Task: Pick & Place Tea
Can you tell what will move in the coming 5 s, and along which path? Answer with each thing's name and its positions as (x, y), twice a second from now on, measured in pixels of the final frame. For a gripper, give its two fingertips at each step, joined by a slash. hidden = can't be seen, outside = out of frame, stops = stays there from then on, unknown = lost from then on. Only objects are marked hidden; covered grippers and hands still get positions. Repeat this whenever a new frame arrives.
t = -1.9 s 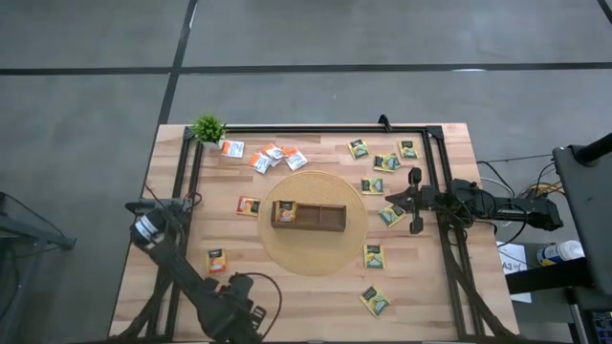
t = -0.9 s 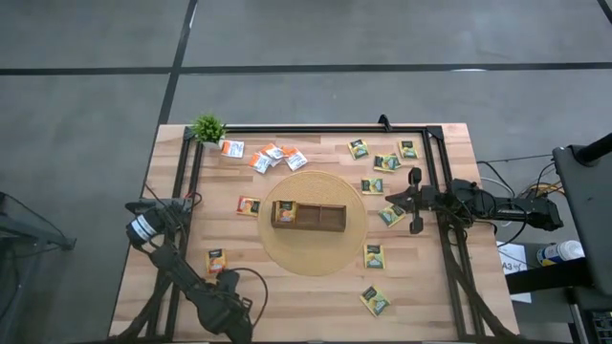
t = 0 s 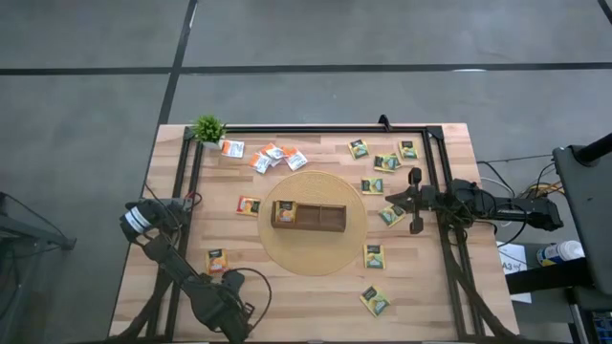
orange and yellow tea packet: (218, 285) (242, 263) (277, 235) (286, 221) (287, 212) (287, 211) (287, 210) (287, 210) (289, 211) stops
robot's left gripper: (231, 301)/(231, 301) (267, 278)/(267, 278) (283, 247)/(283, 247) (289, 229)/(289, 229) (288, 218)/(288, 218) (290, 216)/(290, 216) (289, 217)/(289, 218) (289, 214)/(290, 218) (289, 214)/(291, 221) (296, 216)/(298, 223) (289, 220)/(291, 227)

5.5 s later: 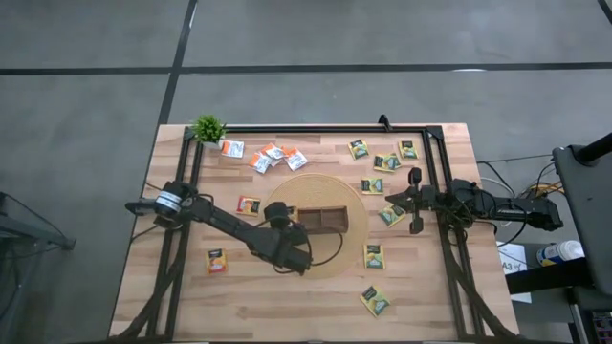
robot's left gripper: (289, 219)/(291, 226) (292, 218)/(294, 225) (291, 216)/(293, 223) (299, 218)/(301, 225) (288, 216)/(290, 223) (295, 217)/(297, 224) (289, 228)/(292, 236) (266, 264)/(268, 272) (244, 275)/(246, 283) (230, 277)/(232, 284) (223, 273)/(225, 280)

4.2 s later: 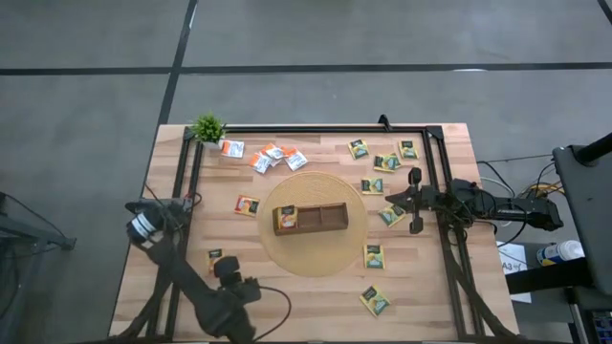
orange and yellow tea packet: (216, 261) (216, 261) (216, 261) (221, 261) (227, 262) (244, 252) (279, 227) (290, 218) (293, 215) (290, 214) (287, 213)
robot's left gripper: (240, 280)/(242, 288) (224, 274)/(227, 282) (218, 272)/(221, 280) (216, 268)/(219, 275) (220, 275)/(220, 275) (247, 269)/(247, 269) (280, 233)/(280, 233) (289, 227)/(289, 227) (292, 221)/(292, 221) (292, 221)/(292, 221) (285, 219)/(285, 219)

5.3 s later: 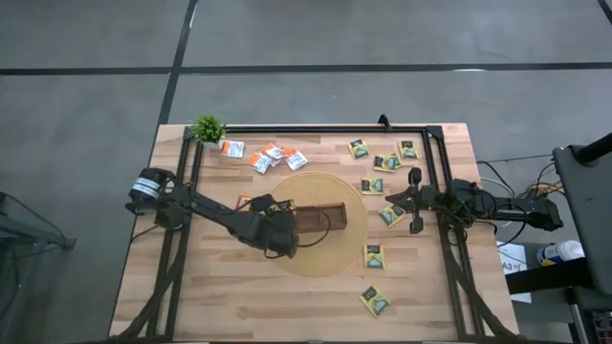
robot's left gripper: (288, 217)/(289, 218) (288, 216)/(289, 218) (288, 212)/(290, 216) (288, 229)/(292, 236) (293, 228)/(297, 235) (281, 222)/(285, 229) (285, 226)/(289, 233) (288, 226)/(291, 234) (293, 226)/(297, 234) (292, 226)/(296, 234) (296, 222)/(299, 230)

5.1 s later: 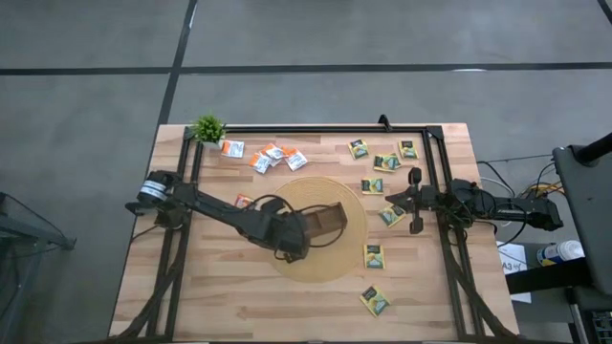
orange and yellow tea packet: (245, 204) (245, 204) hidden (245, 204) (245, 204) hidden hidden hidden hidden (278, 208) (291, 217)
robot's left gripper: (295, 222)/(298, 230) (288, 214)/(293, 221) (260, 208)/(267, 213) (231, 207)/(238, 208) (237, 202)/(244, 203) (240, 204)/(247, 205) (240, 205)/(245, 206) (248, 206)/(249, 206) (257, 199)/(258, 200) (272, 207)/(272, 208) (287, 213)/(288, 213)

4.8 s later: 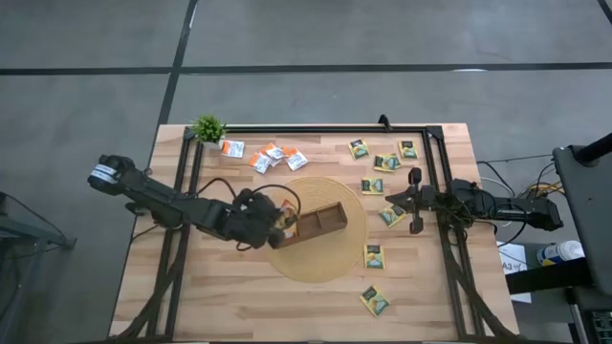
orange and yellow tea packet: (288, 212) (295, 224) (299, 228) (303, 233) (308, 237) (311, 241) (306, 241) (310, 228) (309, 216) (295, 210) (284, 215)
robot's left gripper: (283, 210)/(284, 210) (291, 221)/(291, 221) (290, 231)/(290, 232) (299, 232)/(299, 232) (306, 239)/(306, 239) (303, 239)/(303, 240) (294, 232)/(294, 233) (296, 222)/(296, 222) (296, 210)/(296, 210) (306, 225)/(306, 225) (278, 215)/(278, 215)

